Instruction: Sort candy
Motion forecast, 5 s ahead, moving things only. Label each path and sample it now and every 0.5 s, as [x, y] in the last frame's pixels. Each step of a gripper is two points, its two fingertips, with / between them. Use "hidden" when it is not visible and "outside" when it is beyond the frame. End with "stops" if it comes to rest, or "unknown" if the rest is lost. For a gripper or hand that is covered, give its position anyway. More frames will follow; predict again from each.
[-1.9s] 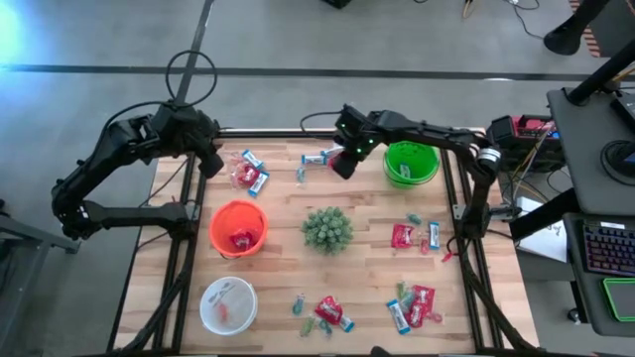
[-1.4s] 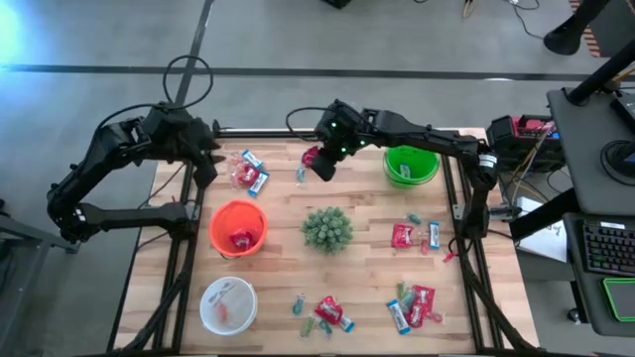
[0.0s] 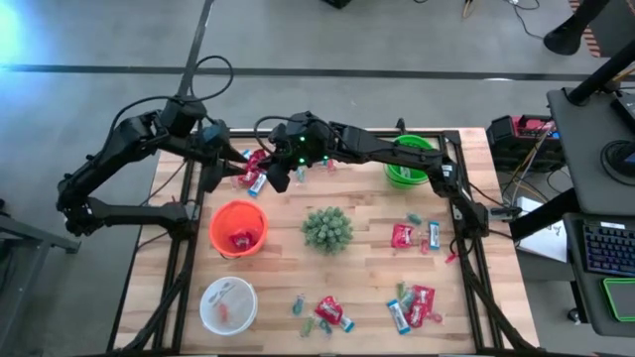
red candy packet: [258, 161] [259, 163] [260, 165] [261, 168] [243, 185] [225, 202] [230, 220] [248, 235] stops
robot's left gripper: [247, 164]/[247, 174] [253, 162]/[254, 171] [257, 168]/[257, 172] [255, 173]/[255, 173] [234, 190]/[234, 191] [214, 208]/[214, 208] [213, 209]/[210, 215] [220, 175]/[220, 184] [234, 158]/[236, 167] [235, 143]/[240, 148] [244, 133]/[249, 138]
robot's right gripper: [260, 163]/[260, 163] [262, 166]/[262, 166] [261, 169]/[261, 169] [260, 173]/[261, 170] [278, 168]/[281, 159] [299, 153]/[304, 145] [298, 151]/[304, 144] [302, 145]/[309, 139] [326, 140]/[332, 132] [342, 127]/[347, 119] [351, 116]/[355, 108]

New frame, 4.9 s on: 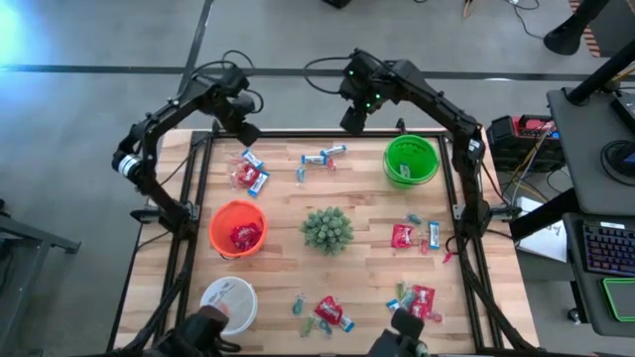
blue and white candy bar: [258, 183] [258, 183] [258, 183] [258, 183] [258, 183] [258, 183] [258, 183] [258, 182] [260, 181] [261, 178] [268, 170]
robot's left gripper: [243, 136]/[249, 140] [245, 132]/[251, 136] [243, 145]/[251, 146] [249, 158]/[257, 162] [253, 172]/[261, 176] [257, 180]/[264, 183] [257, 182]/[264, 186] [259, 182]/[261, 182] [263, 182]/[263, 182] [267, 180]/[267, 180] [271, 171]/[271, 171]
robot's right gripper: [350, 117]/[355, 109] [352, 115]/[356, 107] [352, 115]/[356, 107] [352, 115]/[356, 107] [352, 115]/[356, 107] [353, 116]/[358, 109] [355, 118]/[359, 111] [355, 118]/[360, 111] [356, 119]/[360, 112] [364, 122]/[368, 114] [385, 105]/[391, 98]

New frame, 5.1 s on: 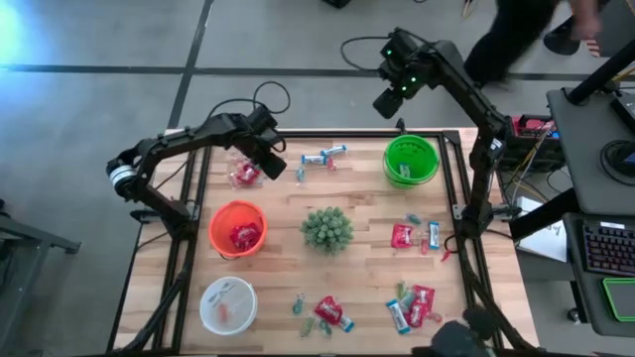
blue and white candy bar: [270, 169] [291, 157] [306, 154] [308, 147] [316, 173] stops
robot's left gripper: [274, 168]/[274, 168] [292, 155]/[292, 155] [304, 150]/[304, 150] [308, 134]/[308, 134] [307, 137]/[307, 137] [304, 139]/[304, 140] [289, 135]/[289, 141] [277, 145]/[276, 151] [264, 137]/[264, 144] [259, 135]/[259, 142] [258, 136]/[259, 142]
robot's right gripper: [390, 101]/[396, 94] [414, 86]/[421, 81] [423, 84]/[430, 79] [416, 88]/[423, 85] [396, 96]/[402, 92] [373, 109]/[378, 102] [345, 135]/[349, 125] [328, 162]/[329, 152] [317, 168]/[319, 159] [313, 172]/[315, 163] [315, 176]/[317, 168]

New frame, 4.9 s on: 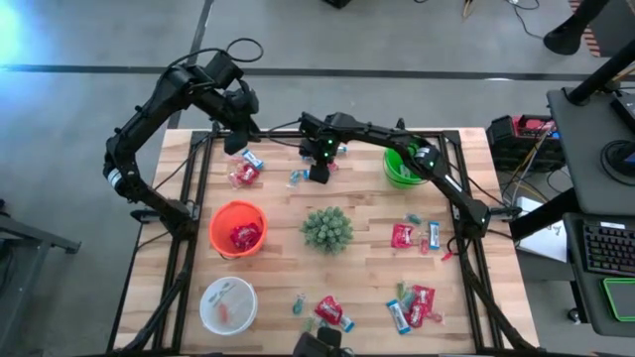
blue and white candy bar: [316, 173] [316, 173] [316, 173] [316, 170] [320, 160] [328, 147] [357, 122] [393, 128] [403, 147] [401, 147] hidden
robot's right gripper: [314, 176]/[316, 167] [318, 174]/[320, 165] [322, 177]/[324, 168] [322, 174]/[323, 171] [326, 171]/[327, 171] [343, 154]/[344, 154] [369, 136]/[370, 135] [403, 143]/[403, 143] [417, 160]/[417, 160] [412, 158]/[413, 158] [411, 161]/[416, 155]

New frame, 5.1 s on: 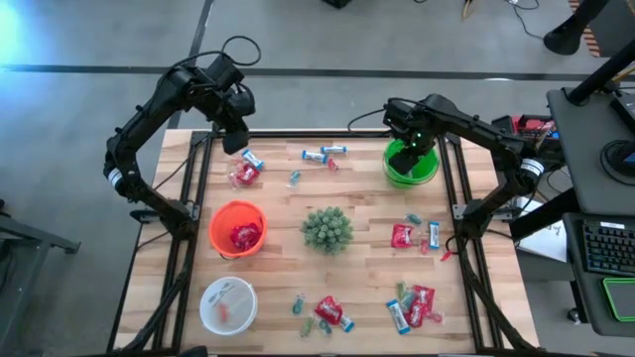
robot's right gripper: [410, 161]/[416, 155] [409, 174]/[416, 170] [402, 187]/[409, 182] [400, 209]/[407, 204] [397, 229]/[405, 226] [398, 269]/[412, 265] [404, 295]/[418, 297] [398, 293]/[411, 296] [400, 296]/[413, 298] [407, 299]/[420, 302] [404, 300]/[416, 302]

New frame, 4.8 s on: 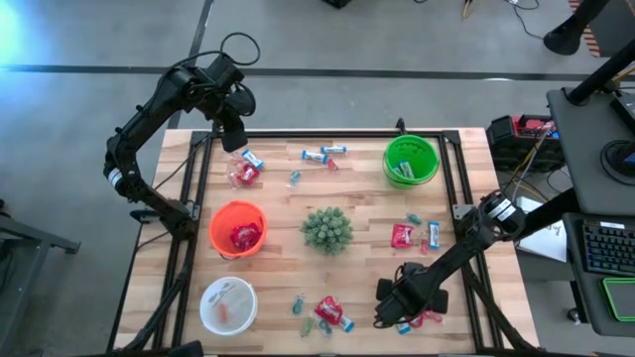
teal wrapped candy: hidden hidden hidden hidden hidden [298, 245] [290, 242] [281, 238] [279, 228] [274, 208] [270, 191]
robot's left gripper: [242, 128]/[244, 135] [242, 128]/[244, 135] [242, 128]/[244, 135] [242, 128]/[244, 135] [238, 135]/[240, 142] [228, 134]/[229, 139] [223, 140]/[224, 145] [222, 160]/[221, 164] [225, 166]/[222, 173] [244, 163]/[241, 170] [265, 176]/[263, 183]
robot's right gripper: [405, 299]/[418, 302] [408, 299]/[413, 300] [410, 302]/[410, 302] [379, 281]/[380, 281] [350, 256]/[350, 256] [310, 244]/[310, 244] [288, 244]/[288, 244] [282, 239]/[282, 239] [279, 227]/[279, 226] [272, 193]/[272, 192] [271, 191]/[271, 191]

